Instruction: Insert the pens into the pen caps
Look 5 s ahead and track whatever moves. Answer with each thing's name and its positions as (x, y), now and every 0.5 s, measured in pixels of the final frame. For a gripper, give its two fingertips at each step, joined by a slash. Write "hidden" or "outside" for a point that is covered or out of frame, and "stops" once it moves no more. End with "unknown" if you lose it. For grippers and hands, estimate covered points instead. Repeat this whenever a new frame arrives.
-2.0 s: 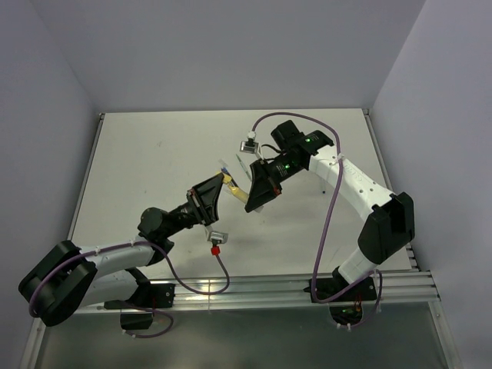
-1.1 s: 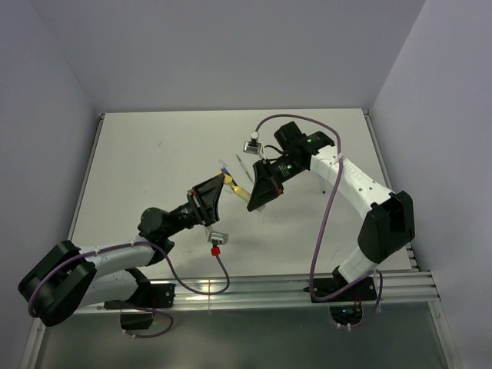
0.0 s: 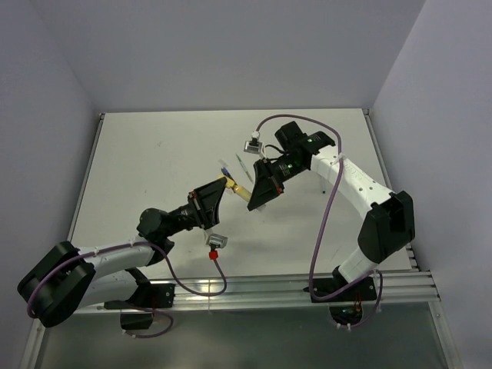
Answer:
yellow highlighter: (248, 198) (250, 199) (249, 199) (240, 197) (235, 193) (232, 186) (237, 155) (248, 141) (240, 150) (236, 153) (236, 154)
yellow highlighter cap: (228, 181) (228, 181) (228, 182) (222, 180) (216, 177) (212, 172) (221, 140) (237, 125) (227, 130) (224, 134) (224, 135)
robot's left gripper: (227, 180)/(228, 180) (226, 179)/(228, 179) (227, 180)/(229, 180) (225, 180)/(227, 179) (218, 181)/(220, 180) (216, 175)/(218, 174) (224, 187)/(229, 186) (198, 114)/(215, 133) (225, 122)/(230, 125) (226, 127)/(227, 128) (227, 127)/(227, 127)
robot's right gripper: (248, 208)/(247, 208) (249, 210)/(249, 209) (248, 210)/(248, 209) (239, 206)/(238, 206) (233, 202)/(232, 201) (231, 196)/(230, 196) (239, 163)/(239, 162) (246, 150)/(247, 149) (236, 158)/(236, 157) (230, 162)/(230, 161) (228, 160)/(228, 159)

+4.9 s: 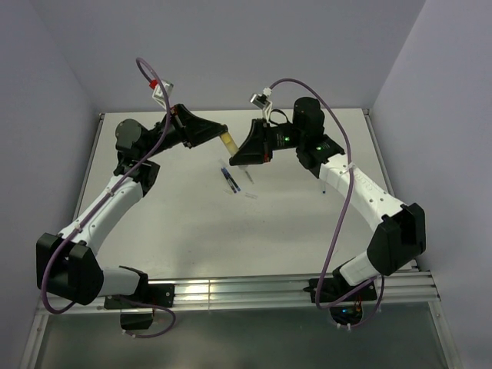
yellow highlighter: (236, 154) (235, 152) (243, 155) (283, 151) (307, 170) hidden hidden hidden (303, 178) (301, 181) (307, 184)
yellow highlighter cap: (224, 135) (223, 135) (229, 139) (277, 135) (302, 156) hidden hidden hidden (300, 166) (301, 170) hidden
robot's left gripper: (227, 128)/(227, 128) (226, 128)/(226, 128) (232, 134)/(232, 134) (200, 106)/(210, 106) (190, 115)/(207, 116) (191, 118)/(208, 118) stops
robot's right gripper: (229, 161)/(229, 160) (228, 160)/(229, 159) (237, 164)/(236, 164) (268, 152)/(269, 151) (307, 182)/(311, 182) (316, 188)/(320, 187) (314, 187)/(318, 186) (310, 187)/(314, 187) (300, 185)/(303, 186) (299, 188)/(302, 189) (300, 188)/(311, 192)

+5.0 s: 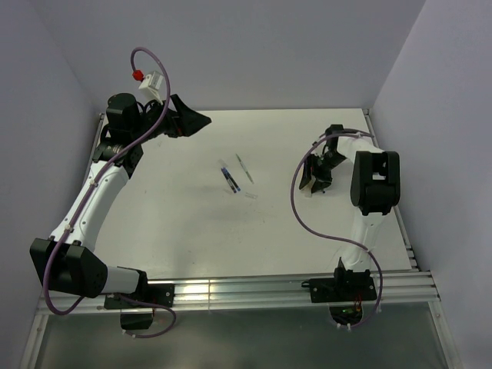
yellow highlighter: (307, 184) (310, 184) (310, 184) (310, 184) (310, 184) (316, 184) (317, 184) (317, 184) hidden hidden hidden
robot's left gripper: (193, 119)/(209, 119) (193, 119)/(209, 119) (193, 120)/(209, 121) (195, 121)/(211, 124) (195, 121)/(211, 124) (195, 122)/(211, 125) (194, 123)/(211, 125) (176, 122)/(196, 123) (167, 124)/(189, 122) stops
robot's right gripper: (300, 188)/(312, 192) (307, 188)/(317, 190) (291, 179)/(304, 175) (298, 184)/(304, 171) (302, 190)/(304, 177) (308, 191)/(308, 178) (311, 191)/(311, 178) (277, 136)/(285, 128) (241, 172)/(249, 166) (243, 175)/(248, 171) (248, 172)/(248, 172)

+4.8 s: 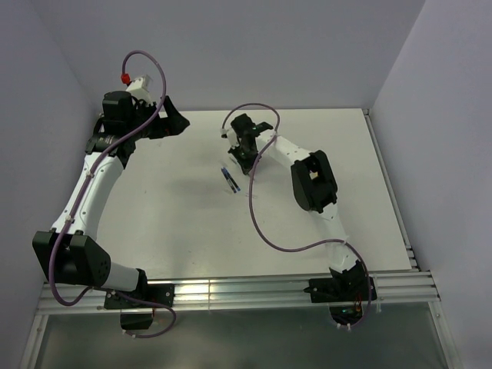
thin green pen: (243, 168) (232, 155) (223, 143) (222, 143) (223, 145) (229, 149) (247, 156) (279, 169) (286, 177) stops
robot's left gripper: (165, 125)/(188, 122) (176, 112)/(195, 113) (197, 108)/(206, 109) (212, 118)/(219, 118) (225, 121)/(225, 121) (234, 122)/(234, 122) (227, 119)/(234, 121) (218, 144)/(221, 156) (225, 182)/(223, 187) (228, 185)/(225, 191) (229, 187)/(227, 192)
robot's right gripper: (246, 173)/(246, 173) (245, 132)/(245, 132) (225, 150)/(225, 150) (222, 148)/(222, 148) (221, 158)/(224, 152) (220, 157)/(221, 155) (232, 164)/(233, 164) (277, 180)/(278, 179) (284, 190)/(286, 189) stops

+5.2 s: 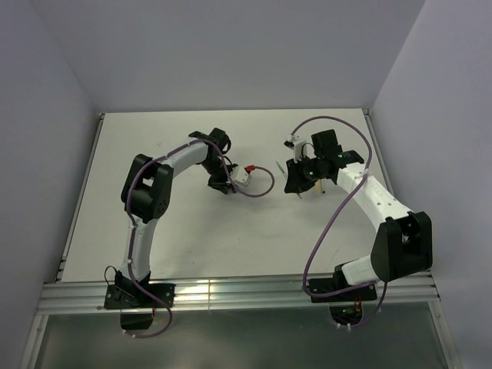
thin green pen: (288, 180) (289, 180) (289, 180) (289, 180) (289, 180) (282, 188) (271, 200) (262, 206) (258, 204) stops
robot's left gripper: (229, 190)/(227, 194) (227, 197)/(226, 199) (227, 203)/(225, 207) (227, 205)/(225, 209) (225, 204)/(223, 209) (222, 205)/(222, 205) (217, 167)/(217, 167) (226, 175)/(226, 175) (228, 180)/(228, 180) (232, 183)/(232, 183) (233, 184)/(233, 184)
robot's right gripper: (286, 190)/(287, 189) (286, 191)/(287, 190) (286, 190)/(288, 189) (286, 191)/(287, 190) (286, 190)/(287, 189) (281, 194)/(283, 193) (268, 211)/(268, 210) (260, 219)/(260, 218) (256, 218)/(257, 217) stops

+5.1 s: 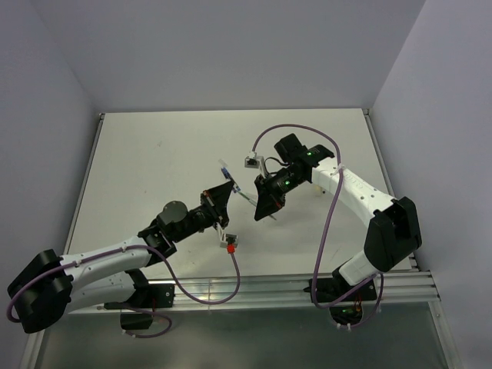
thin green pen: (256, 204) (257, 204) (256, 203) (256, 202) (255, 200) (254, 199) (252, 199) (259, 198) (291, 183) (303, 184) (308, 181)
clear pen cap: hidden hidden hidden hidden (238, 189) (237, 187) (236, 187) (245, 184) (280, 168) hidden hidden
robot's left gripper: (233, 184)/(233, 184) (233, 185)/(233, 185) (235, 187)/(235, 187) (239, 189)/(239, 189) (239, 188)/(239, 188) (237, 189)/(237, 189) (237, 189)/(237, 189) (248, 194)/(246, 202) (211, 135)/(227, 159) (198, 135)/(220, 151) (197, 136)/(221, 150)
robot's right gripper: (255, 218)/(256, 217) (256, 217)/(256, 216) (256, 216)/(256, 215) (254, 214)/(255, 213) (253, 212)/(253, 211) (251, 212)/(252, 211) (250, 213)/(251, 212) (255, 208)/(256, 207) (290, 192)/(292, 192) (302, 193)/(304, 193) (306, 186)/(308, 186)

